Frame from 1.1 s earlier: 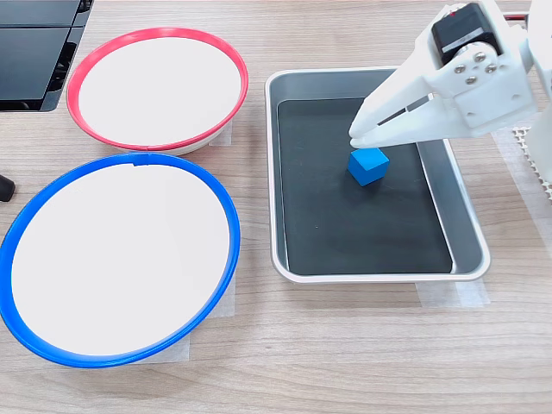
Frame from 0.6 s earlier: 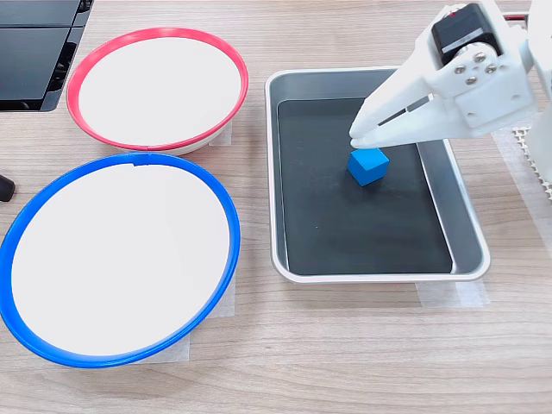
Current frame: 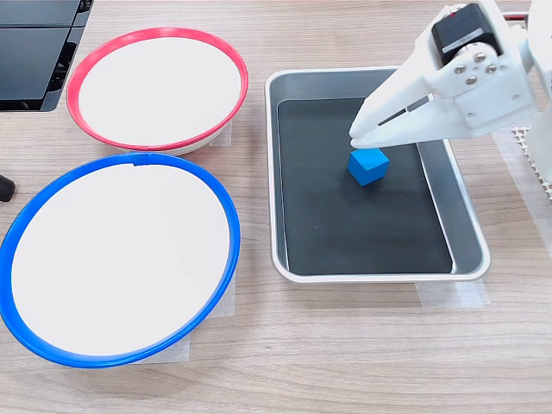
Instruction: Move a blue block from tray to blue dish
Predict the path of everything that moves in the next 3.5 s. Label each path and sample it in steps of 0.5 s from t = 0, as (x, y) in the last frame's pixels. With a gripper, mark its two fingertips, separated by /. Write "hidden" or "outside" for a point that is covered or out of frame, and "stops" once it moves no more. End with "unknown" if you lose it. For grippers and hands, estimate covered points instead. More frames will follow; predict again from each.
blue block: (368, 165) (368, 165) (368, 165) (360, 158) (270, 165) (144, 203) (124, 236) (104, 269)
white gripper: (352, 144)/(350, 135) (368, 128)/(365, 120) (380, 129)/(363, 132) (374, 144)/(343, 163) (284, 161)/(252, 179) (191, 176)/(160, 190) (255, 153)/(238, 157) (318, 131)/(315, 124)

